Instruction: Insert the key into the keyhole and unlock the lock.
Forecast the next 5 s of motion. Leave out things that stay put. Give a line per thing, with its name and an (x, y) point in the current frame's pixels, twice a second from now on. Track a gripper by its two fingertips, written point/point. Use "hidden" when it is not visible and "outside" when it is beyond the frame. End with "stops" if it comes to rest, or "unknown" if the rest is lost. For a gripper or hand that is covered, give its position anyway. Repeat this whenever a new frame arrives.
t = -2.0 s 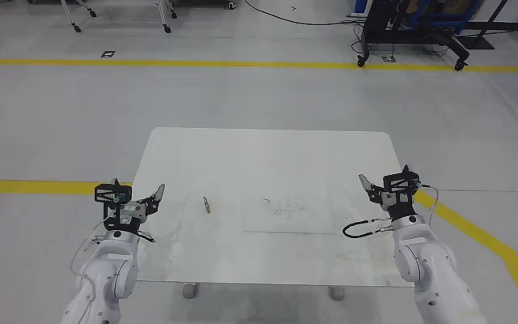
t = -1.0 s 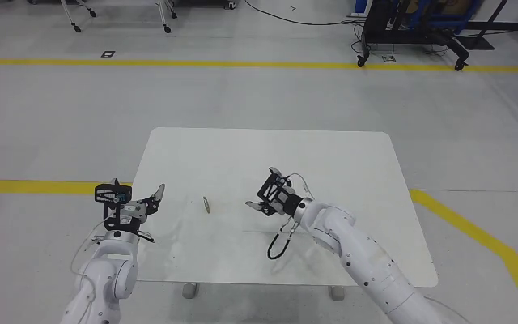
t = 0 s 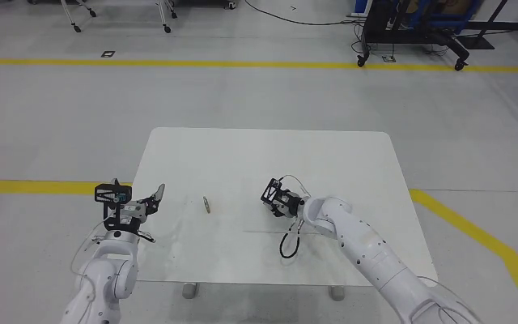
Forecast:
small silver key: hidden hidden hidden hidden hidden hidden hidden (265, 188) (280, 178) stops
robot's left gripper: (117, 181)/(169, 187) (117, 181)/(169, 187) (117, 181)/(169, 187) (160, 169)/(205, 187) (222, 173)/(253, 205) (225, 183)/(252, 215) (225, 183)/(251, 215) (205, 153)/(242, 180) (185, 153)/(226, 173) (190, 150)/(229, 166) (261, 184)/(261, 162)
robot's right gripper: (263, 205)/(270, 192) (265, 197)/(265, 197) (265, 195)/(265, 194) (265, 195)/(265, 194) (265, 195)/(265, 194) (265, 195)/(265, 194) (265, 195)/(265, 194) (263, 192)/(264, 192) (280, 174)/(280, 173) (280, 174)/(280, 174) (282, 169)/(283, 169)

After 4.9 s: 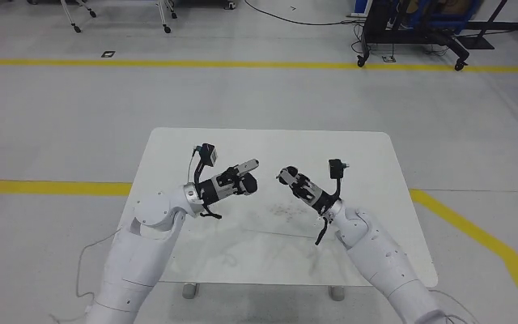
small silver key: (279, 176) (277, 178) (275, 181) (273, 182) (273, 183) (272, 184) (271, 184) (270, 179) (270, 183) (272, 203) (276, 214)
robot's left gripper: (255, 181)/(255, 161) (261, 185)/(268, 172) (271, 185)/(275, 184) (271, 186)/(274, 185) (270, 186)/(275, 185) (271, 187)/(274, 187) (273, 188)/(273, 188) (272, 185)/(272, 185) (270, 181)/(270, 181) (269, 211)/(270, 211) (273, 219)/(273, 219)
robot's right gripper: (281, 170)/(281, 170) (283, 168)/(283, 168) (277, 174)/(277, 174) (277, 175)/(277, 175) (274, 179)/(274, 179) (273, 181)/(273, 181) (272, 182)/(272, 182) (282, 181)/(276, 182) (287, 176)/(281, 178) (288, 208)/(294, 190) (277, 214)/(277, 208)

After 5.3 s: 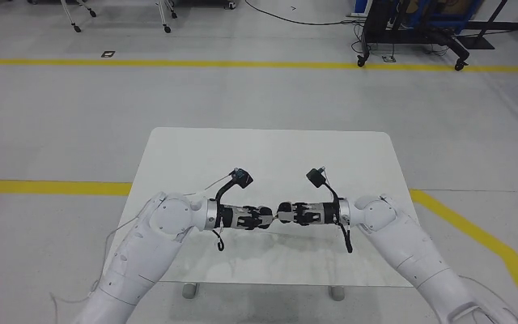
small silver key: (276, 216) (277, 217) (304, 192) (321, 181) (325, 178) (325, 178) (325, 178) (325, 178) (325, 178) (325, 178) (325, 155)
brass padlock: hidden hidden hidden (206, 205) (206, 205) (206, 205) (206, 205) (207, 204) (211, 198) (234, 161) (248, 172)
robot's left gripper: (274, 220)/(274, 220) (274, 219)/(274, 219) (252, 182)/(264, 189) (195, 186)/(226, 202) (180, 205)/(219, 199) (196, 203)/(217, 199) (197, 204)/(215, 201) (207, 200)/(208, 200) (210, 197)/(211, 197) (232, 160)/(233, 160) (246, 169)/(246, 169)
robot's right gripper: (276, 216)/(276, 212) (278, 218)/(278, 217) (306, 192)/(306, 192) (324, 179)/(324, 179) (328, 179)/(327, 179) (328, 179)/(327, 179) (328, 179)/(327, 179) (328, 179)/(327, 179) (328, 179)/(327, 179) (328, 179)/(327, 179) (327, 156)/(327, 156)

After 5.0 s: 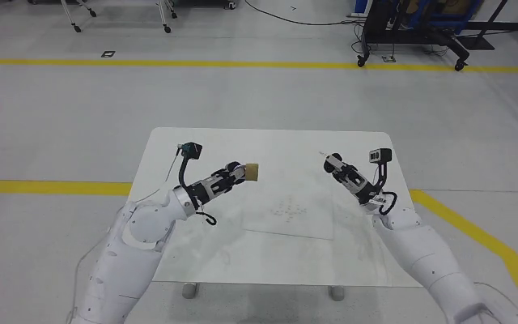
small silver key: (325, 155) (304, 155) (284, 155) (268, 160) (267, 172) (263, 161) (263, 170) (269, 171) (274, 172) stops
brass padlock: (248, 172) (250, 175) (252, 178) (254, 180) (253, 178) (257, 185) (248, 181) (251, 173) (254, 164) (257, 158) (264, 161)
robot's left gripper: (246, 169)/(246, 169) (251, 177)/(251, 177) (257, 181)/(257, 181) (254, 177)/(254, 177) (250, 174)/(251, 174) (257, 181)/(257, 181) (249, 170)/(249, 170) (249, 163)/(249, 163) (254, 156)/(254, 155) (261, 152)/(261, 152) (266, 154)/(266, 154)
robot's right gripper: (327, 156)/(327, 156) (312, 137)/(312, 138) (284, 144)/(284, 144) (270, 159)/(270, 159) (273, 170)/(273, 170) (263, 160)/(263, 160) (271, 163)/(271, 163) (281, 164)/(281, 164) (285, 176)/(285, 176) (280, 175)/(280, 175) (276, 175)/(276, 175)

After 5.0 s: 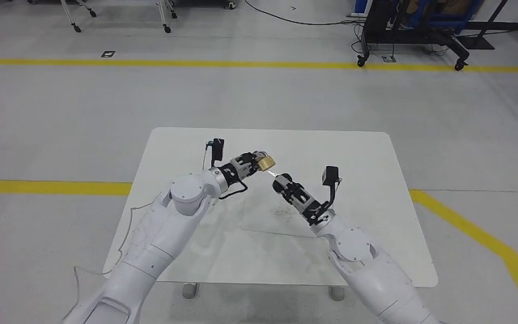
robot's right gripper: (276, 175)/(276, 175) (278, 171)/(278, 171) (276, 173)/(276, 173) (278, 172)/(278, 172) (271, 176)/(271, 176) (265, 179)/(265, 179) (272, 174)/(272, 174) (271, 172)/(271, 172) (269, 175)/(269, 175) stops

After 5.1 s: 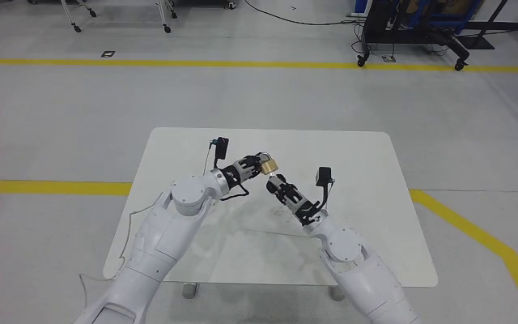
small silver key: (271, 174) (272, 171) (271, 167) (271, 167) (271, 167) (272, 169) (275, 174) (278, 178) (280, 191) (273, 204) (267, 212)
brass padlock: (268, 164) (268, 164) (266, 158) (266, 158) (266, 158) (267, 159) (269, 164) (272, 169) (274, 182) (272, 194) (271, 202)
robot's left gripper: (270, 157)/(270, 157) (270, 157)/(271, 157) (268, 151)/(269, 151) (269, 149)/(269, 149) (270, 150)/(270, 150) (271, 151)/(271, 151) (274, 153)/(274, 153) (270, 150)/(270, 150) (272, 173)/(272, 173) (273, 194)/(273, 194) (250, 188)/(281, 191)
robot's right gripper: (270, 176)/(270, 176) (270, 169)/(270, 175) (274, 167)/(272, 185) (283, 165)/(264, 186) (275, 165)/(268, 174) (272, 167)/(272, 167) (275, 164)/(275, 164) (278, 162)/(271, 169) (342, 153)/(331, 172) stops

